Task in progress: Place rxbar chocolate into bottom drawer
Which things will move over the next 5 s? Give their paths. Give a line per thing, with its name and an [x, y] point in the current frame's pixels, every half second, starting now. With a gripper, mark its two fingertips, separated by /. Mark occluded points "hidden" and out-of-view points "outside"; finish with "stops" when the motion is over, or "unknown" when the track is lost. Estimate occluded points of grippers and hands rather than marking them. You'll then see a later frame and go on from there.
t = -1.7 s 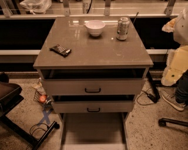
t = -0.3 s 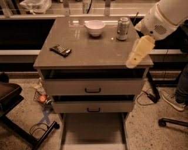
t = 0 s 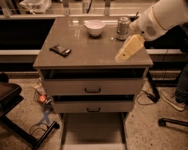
robot gripper with yellow fingers: [117, 60]/[130, 26] [107, 62]/[123, 27] [98, 65]/[116, 31] [90, 67]/[109, 38] [81, 70]/[103, 45] [72, 58]/[97, 36] [67, 54]/[92, 32] [64, 56]/[89, 33] [59, 57]/[83, 33] [53, 58]/[76, 36] [50, 58]/[71, 37]

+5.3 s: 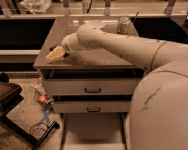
black rxbar chocolate bar: [61, 51] [61, 51] [61, 51] [60, 51] [59, 52] [59, 50] [60, 44] [71, 45] [88, 52] [102, 61] [110, 70]
robot gripper with yellow fingers: [48, 58]/[68, 38] [50, 56]/[69, 38] [51, 55]/[68, 40] [54, 54]/[61, 46] [54, 53]/[59, 47] [54, 51]/[59, 45] [56, 46]/[60, 40] [66, 46]/[70, 40] [82, 54]/[87, 46] [96, 63]/[101, 56] [103, 72]/[109, 64]

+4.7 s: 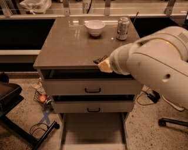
black rxbar chocolate bar: [106, 64] [111, 73] [116, 81] [115, 83] [116, 93] [115, 109] [114, 117] [115, 120] [116, 119] [118, 117] [119, 116]
robot gripper with yellow fingers: [99, 67]/[105, 59] [105, 75]/[110, 67] [110, 83]/[116, 75] [109, 85]/[115, 78] [110, 95]/[116, 89] [110, 111]/[115, 105] [110, 120]/[116, 113] [111, 123]/[117, 115] [112, 122]/[118, 113] [114, 120]/[118, 111] [116, 119]/[119, 109]

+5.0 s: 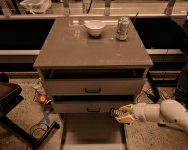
black rxbar chocolate bar: [119, 116] [121, 116] [127, 120] [135, 126] [140, 132] [130, 133] [124, 134] [122, 133] [124, 133] [121, 132] [119, 131]
robot gripper with yellow fingers: [116, 119]/[119, 109] [118, 119]/[121, 109] [124, 123]/[127, 114] [131, 128]/[134, 121] [137, 133]/[141, 126] [126, 135]/[131, 128] [121, 135]/[125, 128] [119, 135]/[123, 128] [121, 135]/[125, 128] [119, 134]/[123, 127] [116, 133]/[120, 127]

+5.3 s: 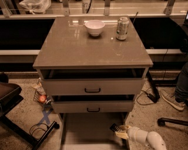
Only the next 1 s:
black rxbar chocolate bar: [118, 131] [121, 132] [121, 136]
robot gripper with yellow fingers: [115, 133]/[120, 127] [119, 133]/[125, 126] [121, 134]/[130, 123]

